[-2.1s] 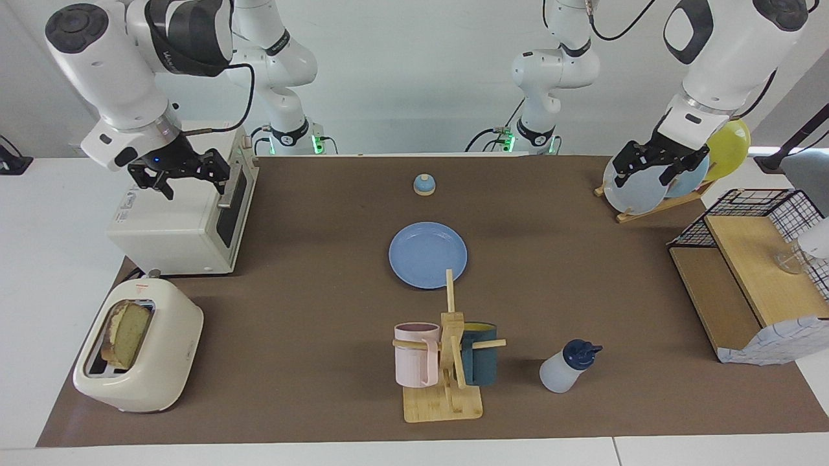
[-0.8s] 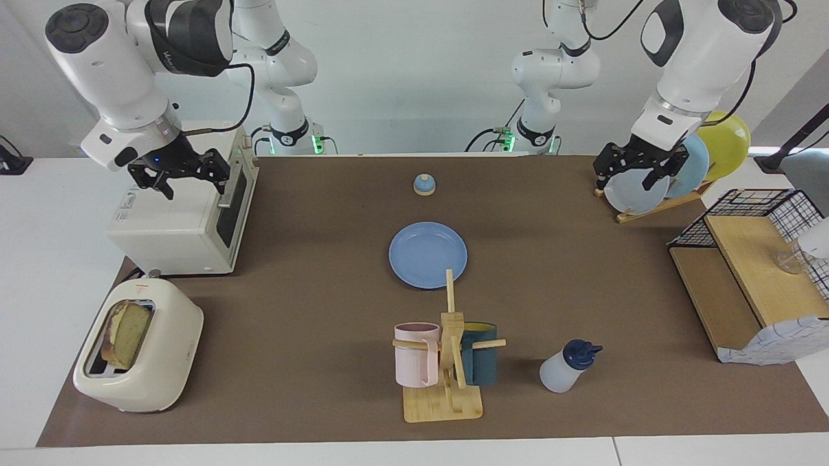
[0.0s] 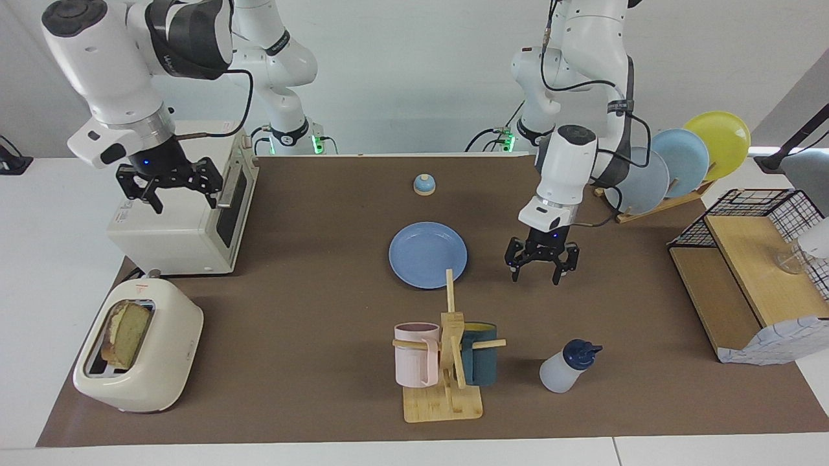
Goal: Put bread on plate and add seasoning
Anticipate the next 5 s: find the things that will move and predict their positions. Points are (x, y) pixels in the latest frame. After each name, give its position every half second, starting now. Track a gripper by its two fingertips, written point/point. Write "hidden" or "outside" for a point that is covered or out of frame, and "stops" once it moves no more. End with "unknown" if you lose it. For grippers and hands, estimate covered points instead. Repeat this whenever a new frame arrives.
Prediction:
bread slice: (126, 337) (126, 337) (126, 337) (125, 337) (126, 326) (162, 282) (238, 273) (359, 248) (439, 239) (451, 241) (448, 245)
seasoning bottle with blue cap: (567, 366) (567, 366) (567, 366) (567, 366) (567, 366) (567, 366) (567, 366) (569, 366) (570, 369) (577, 365) (589, 342)
robot's left gripper: (518, 279)/(555, 281) (533, 315)/(571, 316) (534, 337)/(572, 338) (541, 353)/(581, 352) (547, 365)/(587, 362) (547, 369)/(587, 366) (549, 372)/(589, 368) (550, 373)/(590, 370) (559, 378)/(581, 376) (565, 377)/(583, 375) (583, 344)/(603, 344)
robot's right gripper: (162, 210)/(212, 206) (120, 280)/(176, 278) (105, 313)/(159, 312) (112, 319)/(136, 319) (113, 312)/(118, 312) (154, 263)/(159, 262) (277, 248)/(281, 246) (407, 219)/(410, 218) (437, 222)/(440, 221) (444, 226)/(447, 225) (443, 230)/(446, 229)

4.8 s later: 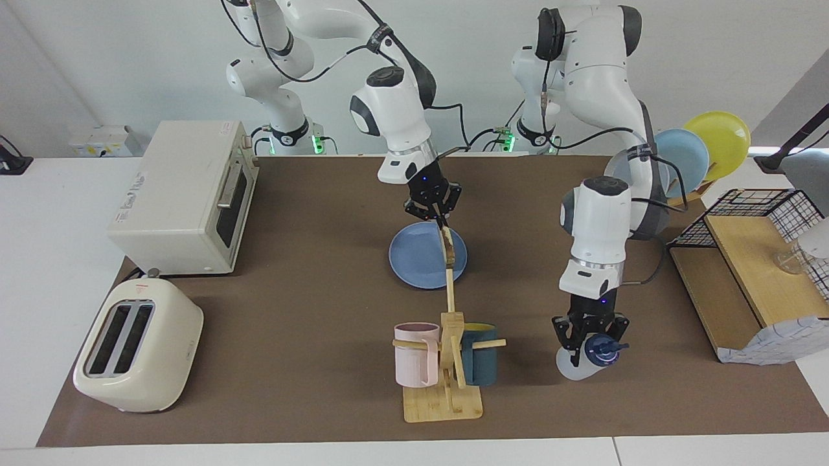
bread slice: (448, 245) (447, 246) (438, 247) (422, 255) stops
seasoning bottle with blue cap: (587, 357) (593, 316) (581, 243) (578, 181) (571, 175) (560, 172) (544, 171) stops
robot's left gripper: (579, 363)/(598, 362) (575, 300)/(595, 302) (568, 216)/(585, 226) (572, 179)/(584, 192) (567, 173)/(578, 186) (552, 170)/(561, 183) (537, 172)/(544, 185) stops
robot's right gripper: (443, 229)/(445, 228) (438, 232)/(440, 231) (420, 239)/(423, 238) (401, 248)/(404, 248) (391, 247)/(411, 243) (385, 242)/(421, 234) (405, 198)/(441, 187) (445, 154)/(472, 148) (466, 140)/(494, 135) (492, 152)/(520, 152) (495, 153)/(523, 153)

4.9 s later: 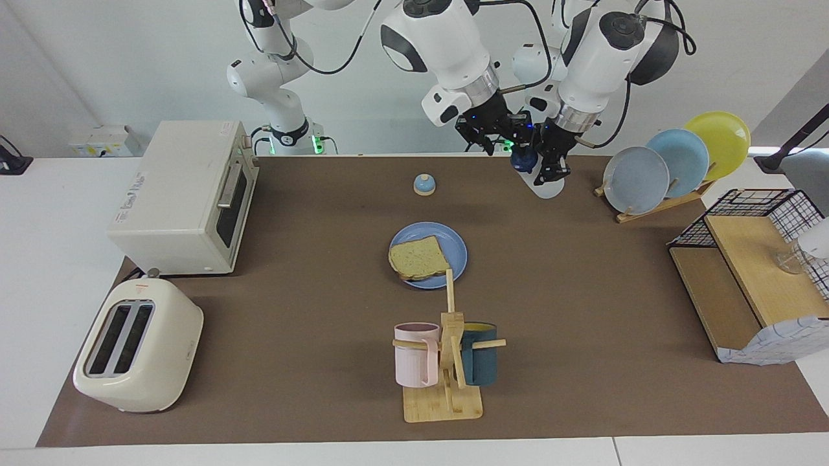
seasoning bottle with blue cap: (538, 171) (538, 171) (538, 171) (536, 171) (534, 171) (532, 171) (531, 170) (533, 170) (535, 172) (513, 191) (486, 203)
robot's left gripper: (533, 171)/(539, 184) (533, 170)/(539, 183) (533, 170)/(539, 183) (532, 170)/(538, 183) (531, 170)/(537, 183) (527, 170)/(535, 183) (528, 169)/(535, 182) (530, 169)/(537, 181) (534, 172)/(542, 183) (513, 192)/(521, 202) (487, 204)/(492, 214)
robot's right gripper: (494, 153)/(523, 153) (498, 153)/(521, 153) (502, 152)/(519, 152) (511, 150)/(517, 150) (509, 152)/(515, 152) (500, 160)/(505, 161) (490, 170)/(493, 171) (472, 168)/(494, 170) (381, 176)/(422, 176) (273, 192)/(319, 192) (219, 195)/(264, 195)

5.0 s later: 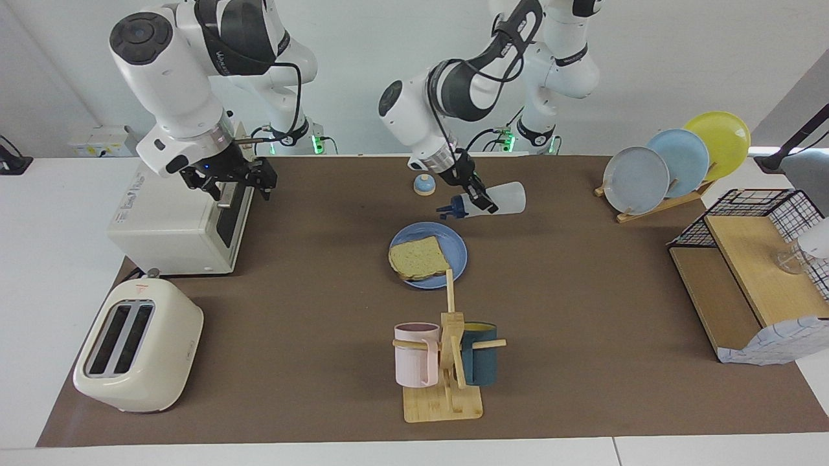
seasoning bottle with blue cap: (487, 202) (481, 217) (474, 229) (462, 228) (471, 236) (475, 240) (463, 232) (481, 239) (510, 225) (572, 226) (588, 267)
robot's left gripper: (490, 202)/(495, 211) (484, 216)/(486, 225) (485, 231)/(484, 240) (468, 227)/(464, 235) (486, 242)/(482, 251) (478, 241)/(474, 249) (469, 233)/(465, 241) (488, 241)/(486, 249) (515, 228)/(520, 234) (567, 228)/(585, 231) (580, 275)/(602, 275)
robot's right gripper: (220, 197)/(266, 197) (209, 191)/(255, 191) (196, 196)/(243, 194) (192, 196)/(239, 194) (188, 195)/(235, 193) stops

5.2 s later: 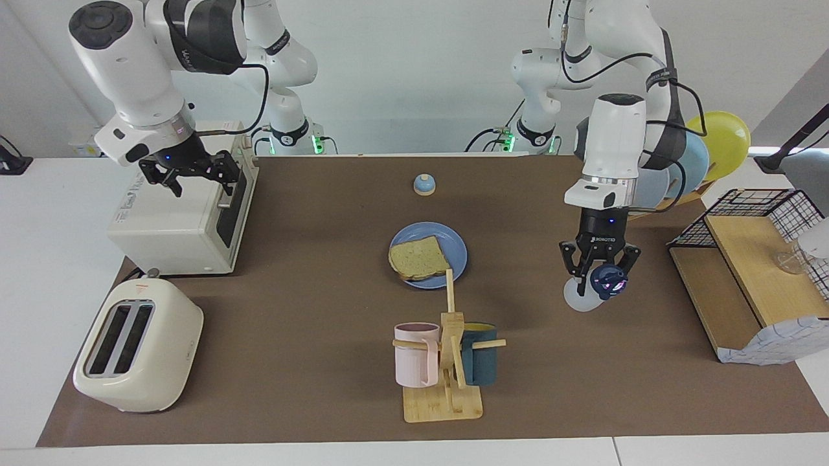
seasoning bottle with blue cap: (595, 287) (571, 306) (565, 326) (568, 338) stops
robot's left gripper: (585, 294)/(606, 295) (564, 311)/(582, 313) (556, 331)/(573, 333) (561, 347)/(579, 350) (562, 350)/(579, 352) (555, 346)/(588, 350) (551, 341)/(591, 346) (543, 301)/(581, 306) (494, 264)/(532, 268) (525, 222)/(570, 221) (617, 179)/(666, 179)

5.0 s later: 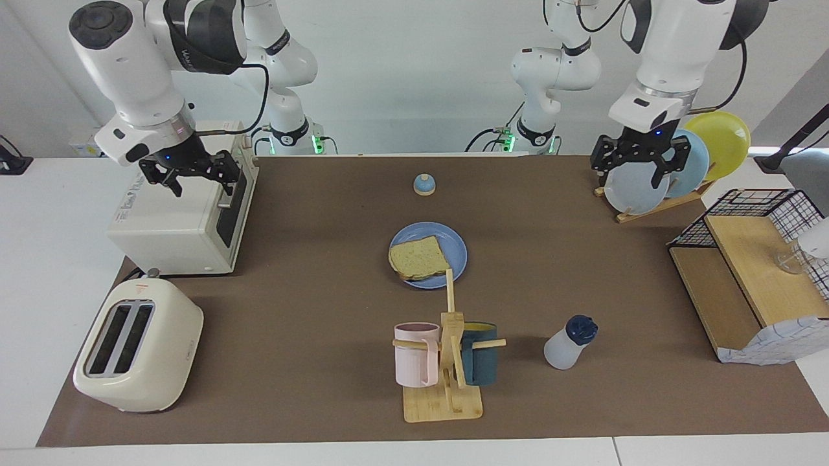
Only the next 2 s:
robot's left gripper: (612, 181)/(661, 182) (648, 163)/(695, 160) (654, 154)/(701, 151) (642, 167)/(687, 167) (636, 160)/(681, 162)

